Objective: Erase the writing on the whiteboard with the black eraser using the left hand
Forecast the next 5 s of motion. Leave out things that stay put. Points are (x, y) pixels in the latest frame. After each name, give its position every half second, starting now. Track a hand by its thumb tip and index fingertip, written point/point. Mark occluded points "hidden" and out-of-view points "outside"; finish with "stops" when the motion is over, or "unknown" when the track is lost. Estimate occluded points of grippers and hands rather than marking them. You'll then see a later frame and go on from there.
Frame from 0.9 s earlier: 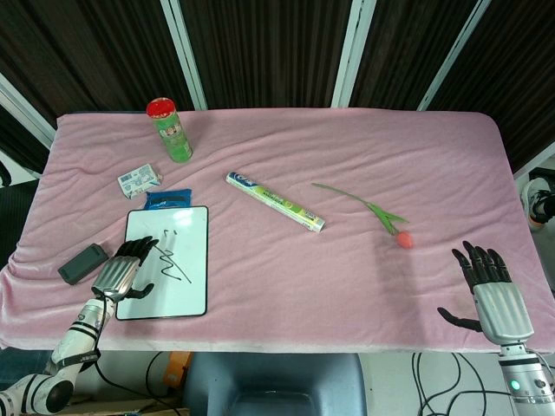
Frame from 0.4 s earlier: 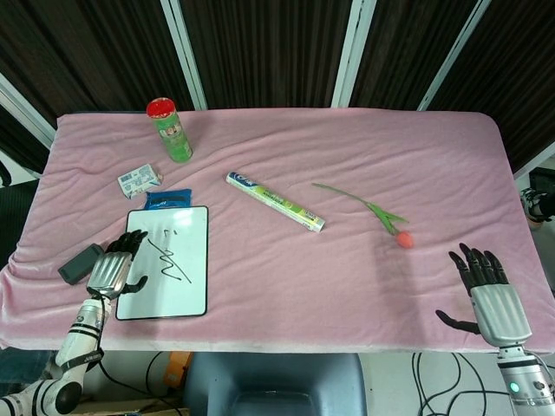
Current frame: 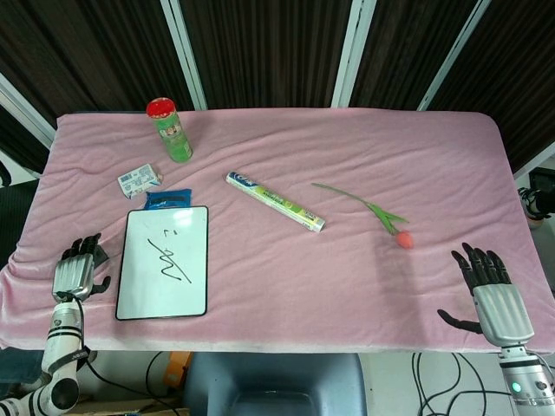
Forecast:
black eraser: (83, 264) (83, 264) (84, 264) (88, 254) (140, 225) (168, 226) (169, 228) (158, 231) (149, 234) (148, 241) (159, 253)
left robot hand: (108, 276)/(101, 233) (100, 274)/(92, 235) (92, 273)/(86, 246) (96, 263)/(88, 239) (146, 235)/(141, 211) (173, 235)/(170, 211) (174, 236)/(171, 212) (163, 240)/(159, 216) (154, 243)/(149, 219) (152, 249)/(148, 225) (162, 263)/(159, 237)

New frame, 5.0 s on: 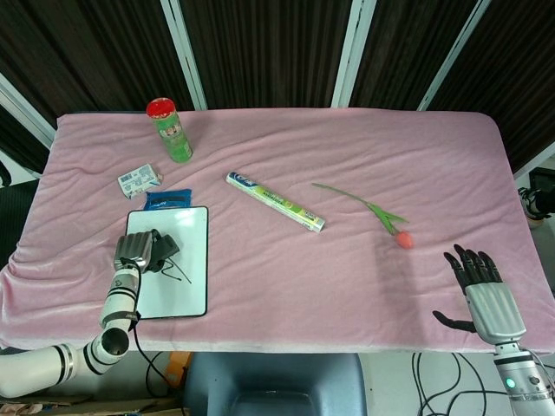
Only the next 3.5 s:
black eraser: (159, 253) (168, 265) (170, 276) (172, 289) (160, 283) (94, 267) (85, 276) (87, 279)
left robot hand: (162, 263)/(159, 237) (171, 276)/(170, 250) (172, 286)/(173, 259) (174, 300)/(177, 272) (164, 295)/(166, 265) (100, 277)/(95, 250) (89, 283)/(85, 241) (71, 293)/(60, 245)

